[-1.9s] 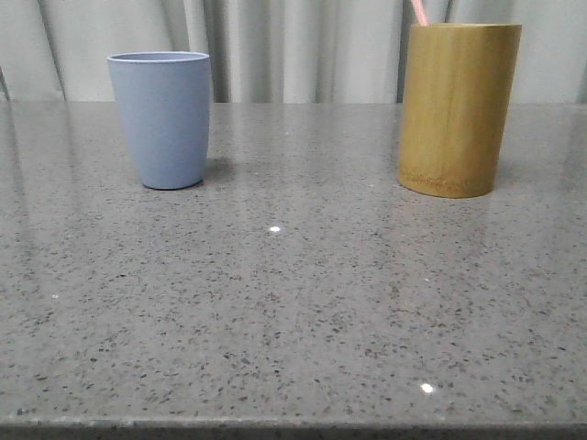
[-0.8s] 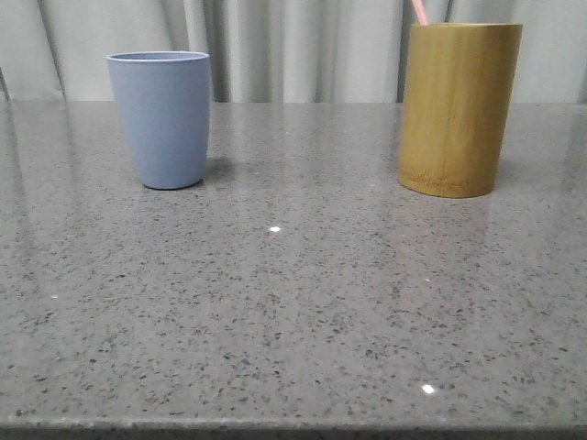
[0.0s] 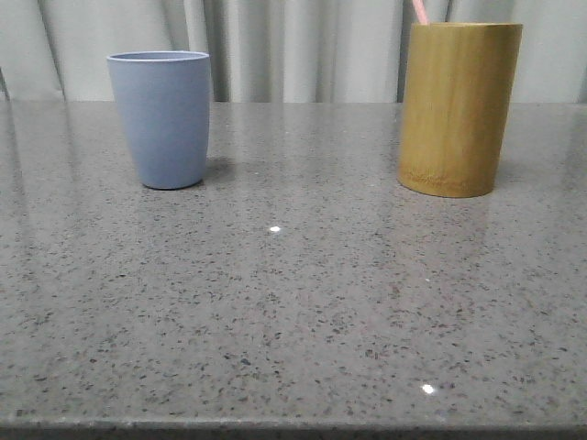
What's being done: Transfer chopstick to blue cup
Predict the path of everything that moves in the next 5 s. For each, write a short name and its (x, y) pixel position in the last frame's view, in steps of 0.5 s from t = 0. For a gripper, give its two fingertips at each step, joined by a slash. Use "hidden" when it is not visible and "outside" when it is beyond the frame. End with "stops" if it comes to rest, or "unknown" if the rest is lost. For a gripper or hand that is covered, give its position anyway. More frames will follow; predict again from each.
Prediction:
blue cup: (163, 117) (163, 117) (163, 117) (163, 117) (163, 117) (163, 117) (168, 109) (221, 90) (286, 100) (298, 113) (298, 114)
black gripper: outside outside outside outside (85, 26)/(137, 20) (101, 69)/(147, 62) (114, 87)/(146, 82) (166, 68)/(186, 65) (240, 71)/(264, 67) (254, 42)/(280, 38) outside

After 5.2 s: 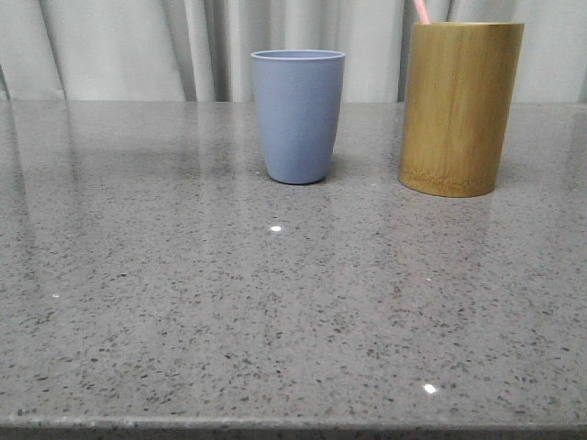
pink chopstick: (437, 66) (437, 66) (437, 66) (437, 66) (437, 66) (437, 59) (439, 24) (440, 3) hidden (289, 48) (279, 60)

